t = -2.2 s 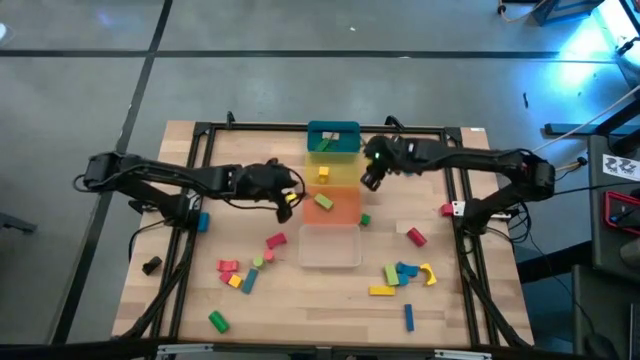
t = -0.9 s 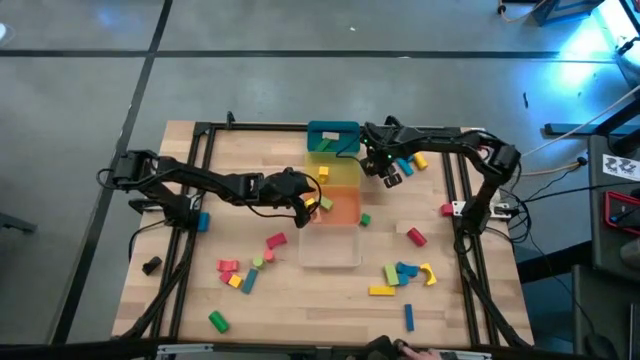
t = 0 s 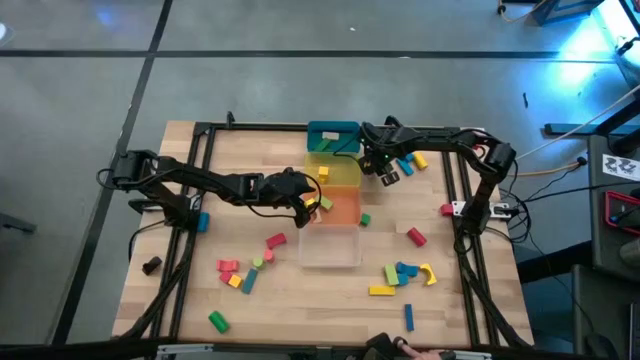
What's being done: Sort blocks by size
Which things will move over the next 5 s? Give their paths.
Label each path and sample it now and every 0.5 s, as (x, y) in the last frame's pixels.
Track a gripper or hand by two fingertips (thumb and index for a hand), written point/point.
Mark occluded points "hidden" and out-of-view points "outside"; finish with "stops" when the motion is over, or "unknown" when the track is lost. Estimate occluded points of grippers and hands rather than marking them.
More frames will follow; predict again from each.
human hand: (402, 347)/(408, 345) (403, 350)/(408, 348) outside (403, 350)/(410, 344) (368, 343)/(374, 333) (363, 340)/(369, 330) (364, 341)/(372, 331) (379, 344)/(385, 337) (393, 351)/(397, 345) outside outside
robot's left gripper: (316, 191)/(321, 203) (316, 191)/(321, 203) (319, 187)/(323, 200) (309, 164)/(314, 178) (294, 166)/(299, 179) (283, 203)/(286, 216) (264, 245)/(266, 257) (254, 259)/(257, 272) (255, 253)/(259, 266) (256, 255)/(261, 267) (261, 258)/(263, 265)
robot's right gripper: (377, 170)/(373, 162) (381, 174)/(377, 165) (384, 173)/(383, 170) (383, 150)/(383, 147) (341, 140)/(341, 136) (338, 143)/(337, 137) (341, 142)/(341, 136) (347, 134)/(347, 128) (357, 142)/(356, 136) (361, 145)/(360, 140) (373, 147)/(373, 141)

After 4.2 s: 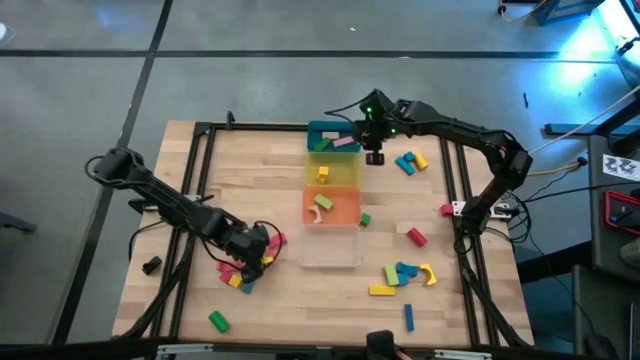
light green cylinder: hidden hidden hidden hidden (311, 234) (325, 241) (342, 250) (348, 254) stops
robot's left gripper: (257, 255)/(261, 267) (259, 255)/(263, 268) (260, 259)/(263, 266) (280, 249)/(281, 255) (314, 229)/(315, 237) (318, 229)/(318, 240) stops
robot's right gripper: (359, 145)/(359, 139) (362, 147)/(362, 141) (384, 146)/(384, 140) (408, 167)/(410, 162) (420, 186)/(424, 183) (425, 203)/(434, 199) (416, 220)/(424, 213) (414, 234)/(421, 227) (413, 236)/(420, 229) (411, 238)/(418, 230) (406, 240)/(411, 234)

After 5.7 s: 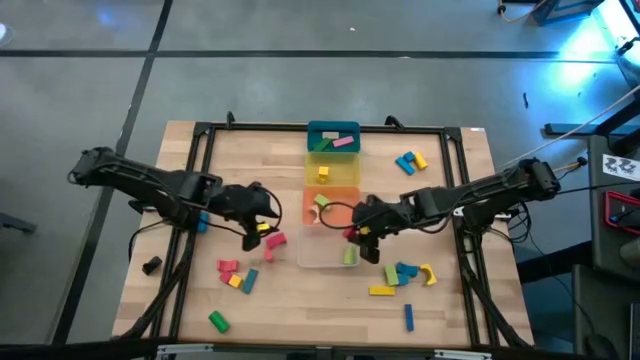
long red cylinder: (351, 233) (335, 252) (327, 259) stops
short red cylinder: (268, 255) (268, 255) (268, 255) hidden hidden hidden hidden hidden (307, 241) (311, 238) (313, 236)
robot's left gripper: (278, 218)/(278, 229) (269, 234)/(268, 245) (262, 241)/(263, 252) (268, 250)/(268, 265) (271, 247)/(271, 262) (271, 248)/(271, 262) (271, 251)/(272, 259) (287, 260)/(286, 267) (309, 238)/(308, 248) (312, 234)/(311, 247) (312, 234)/(312, 247)
robot's right gripper: (349, 240)/(350, 232) (335, 253)/(335, 242) (332, 252)/(332, 241) (333, 251)/(332, 238) (337, 249)/(335, 236) (357, 239)/(355, 226) (379, 215)/(379, 203) (377, 224)/(380, 213) (381, 227)/(384, 216) (368, 231)/(371, 221) (365, 226)/(369, 216)

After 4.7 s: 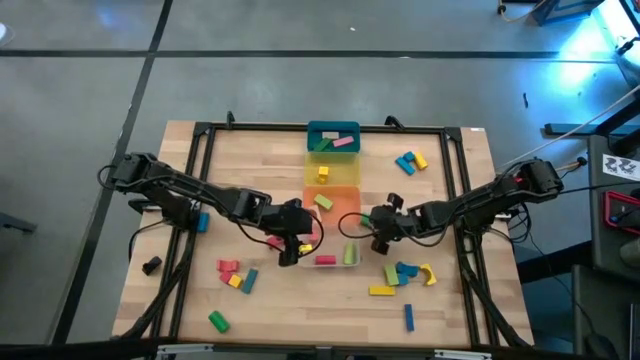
green cube: (365, 219) (365, 219) (364, 220) (364, 213) (364, 203) hidden (348, 168) stops
red arch block: (276, 240) (276, 240) (276, 240) (276, 240) hidden (276, 240) (276, 240) (276, 239) (276, 238) (281, 232) (290, 217)
robot's left gripper: (312, 234)/(311, 247) (312, 234)/(312, 247) (312, 234)/(312, 247) (308, 223)/(309, 236) (287, 216)/(289, 229) (273, 223)/(276, 234) (270, 233)/(273, 244) (275, 233)/(278, 243) (275, 233)/(279, 244) (278, 234)/(280, 240) (290, 217)/(292, 223)
robot's right gripper: (367, 226)/(370, 217) (364, 223)/(368, 214) (362, 225)/(366, 217) (369, 224)/(371, 216) (361, 188)/(364, 179) (346, 172)/(349, 163) (347, 173)/(351, 160) (355, 164)/(359, 150) (370, 160)/(375, 146) (395, 156)/(402, 142) (408, 158)/(418, 147)

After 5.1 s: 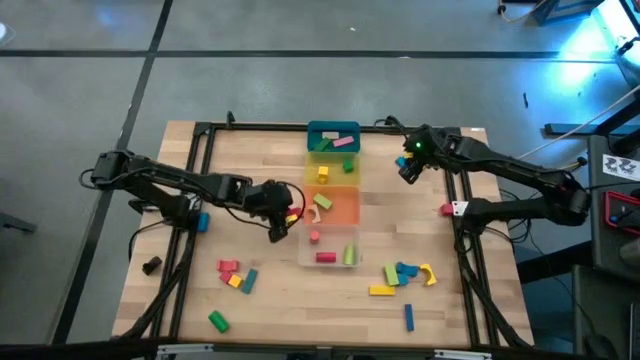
red arch block: (292, 213) (310, 213) (329, 213) (344, 212) (349, 211) stops
blue rectangular block: (404, 166) (404, 166) (404, 166) hidden hidden (397, 160) (371, 139) (352, 132) (349, 137) stops
robot's left gripper: (292, 212)/(294, 219) (318, 197)/(320, 204) (324, 200)/(326, 209) (324, 199)/(326, 211) (324, 199)/(326, 211) (319, 194)/(321, 206) (294, 193)/(296, 206) (261, 209)/(263, 221) (219, 226)/(229, 233) (205, 235)/(218, 237) (199, 239)/(213, 239)
robot's right gripper: (407, 160)/(417, 150) (402, 166)/(412, 158) (406, 171)/(416, 164) (404, 172)/(415, 166) (403, 175)/(413, 170) (402, 173)/(407, 171) (371, 147)/(375, 144) (350, 138)/(354, 136) (340, 134)/(344, 131) stops

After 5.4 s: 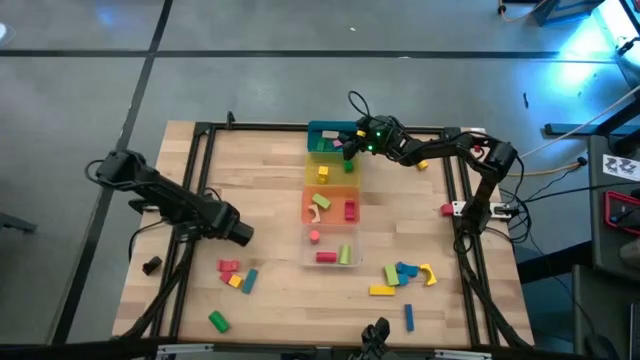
blue cylinder: hidden hidden hidden hidden hidden (267, 210) (296, 226) (314, 241) (316, 249) stops
robot's left gripper: (199, 232)/(212, 229) (199, 226)/(211, 223) (204, 229)/(216, 226) (208, 229)/(217, 226) (232, 226)/(239, 224) (277, 215)/(283, 217) (306, 232)/(309, 239) (305, 237)/(308, 247) (306, 231)/(309, 242) stops
robot's right gripper: (338, 137)/(345, 132) (338, 137)/(345, 132) (338, 137)/(345, 132) (338, 137)/(345, 132) (339, 134)/(345, 128) (351, 134)/(357, 126) (388, 133)/(396, 125) (408, 141)/(417, 136) (404, 152)/(413, 147) (405, 157)/(414, 152) (404, 159)/(413, 153)

